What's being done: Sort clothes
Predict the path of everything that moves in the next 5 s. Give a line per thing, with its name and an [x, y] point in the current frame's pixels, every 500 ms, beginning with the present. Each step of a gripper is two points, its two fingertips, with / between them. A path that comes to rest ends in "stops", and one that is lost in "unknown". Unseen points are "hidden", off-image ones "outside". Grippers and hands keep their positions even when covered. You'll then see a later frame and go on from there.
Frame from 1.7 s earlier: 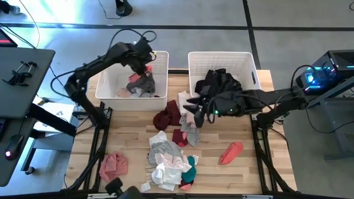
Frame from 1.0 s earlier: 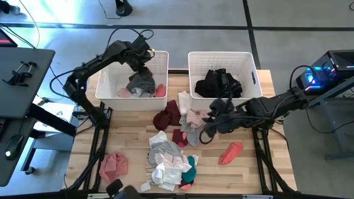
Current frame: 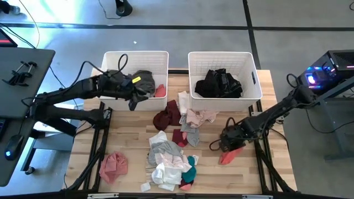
coral sock: [231, 153] [211, 143] [189, 131] [166, 114] [163, 116] [165, 117] [144, 87] [132, 79] [126, 81] [124, 85] [123, 86]
robot's left gripper: [146, 94]/[148, 98] [150, 97]/[151, 101] [157, 95]/[157, 101] [171, 109]/[169, 116] [172, 110]/[171, 118] [170, 117]/[170, 118] [148, 84]/[148, 84] [128, 75]/[131, 77] [126, 77]/[133, 81] [136, 96]/[138, 100] [133, 145]/[134, 147]
robot's right gripper: [230, 151]/[234, 150] [221, 145]/[221, 145] [192, 119]/[192, 119] [169, 110]/[169, 110] [167, 113]/[167, 113] [167, 112]/[167, 112] [167, 96]/[169, 91] [169, 99]/[171, 95] [170, 104]/[172, 99] [173, 100]/[175, 95] [175, 101]/[177, 96]

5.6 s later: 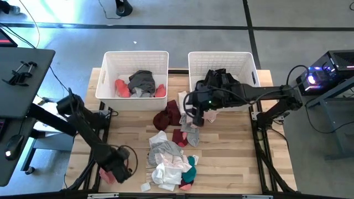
dusty rose garment: [113, 167] [113, 168] [140, 131] [142, 84] [136, 78] [141, 82] stops
pale pink garment: [200, 117] [200, 117] [200, 117] [200, 117] [200, 117] [200, 117] [200, 117] hidden [200, 117] [198, 118] [189, 115]
robot's left gripper: [112, 166]/[117, 171] [121, 165]/[123, 167] [145, 135]/[145, 135] [142, 80]/[142, 80] [131, 74]/[133, 75] [132, 73]/[137, 77] [143, 74]/[145, 79] [143, 76]/[146, 81] [145, 80]/[148, 86] stops
robot's right gripper: [185, 110]/[186, 105] [196, 111]/[196, 106] [207, 94]/[208, 88] [204, 93]/[206, 88] [188, 94]/[191, 90] [186, 98]/[189, 94] [191, 118]/[192, 114] [196, 128]/[196, 123] [194, 127]/[195, 122] [194, 124]/[194, 124] [183, 109]/[183, 109]

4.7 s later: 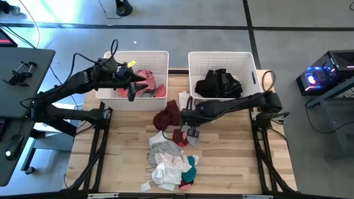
pale pink garment: [197, 119] [183, 112] [173, 107] [173, 107] [177, 106] [149, 72] [137, 82] stops
robot's left gripper: [146, 80]/[148, 86] [150, 82]/[151, 89] [161, 88]/[160, 96] [176, 96]/[175, 103] [172, 97]/[172, 97] [145, 56]/[145, 56] [139, 68]/[140, 69] [136, 73]/[141, 77] [137, 60]/[141, 66] [136, 68]/[138, 75] [136, 69]/[139, 77]
robot's right gripper: [191, 120]/[191, 120] [176, 100]/[176, 100] [166, 90]/[166, 90] [165, 92]/[165, 92] [168, 90]/[168, 90] [192, 74]/[194, 71] [194, 76]/[196, 72] [192, 87]/[194, 83] [185, 116]/[185, 109] [181, 114]/[182, 107] [179, 116]/[179, 109]

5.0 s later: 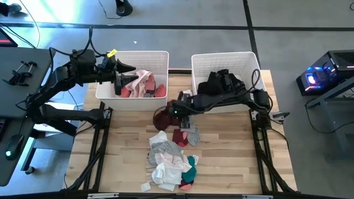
white garment: [186, 102] [186, 103] [182, 105] [177, 104] [172, 91] [170, 85] [166, 84] [155, 76] [144, 67] [146, 73] [149, 75]
robot's left gripper: [136, 69]/[139, 77] [138, 70]/[140, 77] [138, 70]/[141, 78] [139, 71]/[141, 79] [153, 78]/[153, 89] [172, 82]/[173, 92] [170, 86]/[170, 88] [153, 70]/[153, 70] [138, 64]/[138, 64] [139, 81]/[139, 81] [135, 70]/[138, 72]
robot's right gripper: [179, 116]/[179, 109] [182, 113]/[182, 107] [182, 112]/[182, 111] [180, 94]/[180, 94] [165, 80]/[165, 80] [163, 84]/[163, 84] [163, 84]/[163, 81] [175, 74]/[174, 69] [175, 74]/[175, 69] [176, 83]/[176, 78] [181, 90]/[183, 86]

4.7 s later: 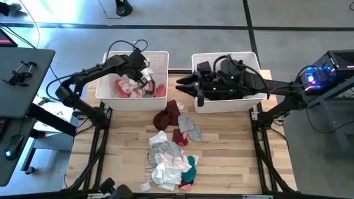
white garment: [147, 75] [151, 74] [154, 74] stops
gray sock: [190, 128] [190, 128] [189, 127] [187, 125] [184, 122] [180, 118] [170, 110] [161, 102] [151, 96] [133, 80] [139, 80]
robot's left gripper: [139, 77]/[139, 77] [134, 69]/[139, 73] [136, 75]/[138, 79] [141, 79]/[143, 83] [143, 82]/[144, 87] [144, 85]/[144, 91] [158, 94]/[156, 101] [168, 99]/[167, 106] [155, 90]/[155, 91] [131, 72]/[132, 72] [129, 70]/[135, 73]
robot's right gripper: [176, 87]/[177, 82] [183, 91]/[185, 87] [191, 129]/[191, 124] [187, 131]/[187, 124] [188, 129]/[188, 126] [184, 116]/[184, 116] [165, 101]/[165, 100] [164, 100]/[164, 100] [168, 97]/[170, 91] [182, 86]/[185, 81] [184, 106]/[186, 102]

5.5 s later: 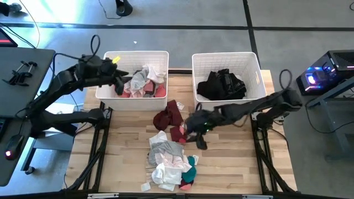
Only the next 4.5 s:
burgundy sock with pink toe: [179, 134] [179, 134] [181, 128] [198, 102] [218, 78] hidden hidden hidden hidden hidden
dark maroon garment: [168, 116] [168, 116] [168, 116] [168, 116] [168, 116] [168, 116] [168, 116] [169, 117] [185, 105] [225, 74]
robot's left gripper: [129, 74]/[132, 78] [134, 77]/[137, 81] [137, 78]/[140, 82] [142, 78]/[144, 83] [143, 78]/[145, 83] stops
robot's right gripper: [185, 141]/[184, 135] [183, 139]/[181, 134] [188, 137]/[188, 137] [201, 92]/[201, 92] [224, 82]/[227, 80] [190, 103]/[191, 97] [172, 122]/[173, 117] [177, 123]/[177, 123] [193, 84]/[193, 83] [244, 41]/[244, 41]

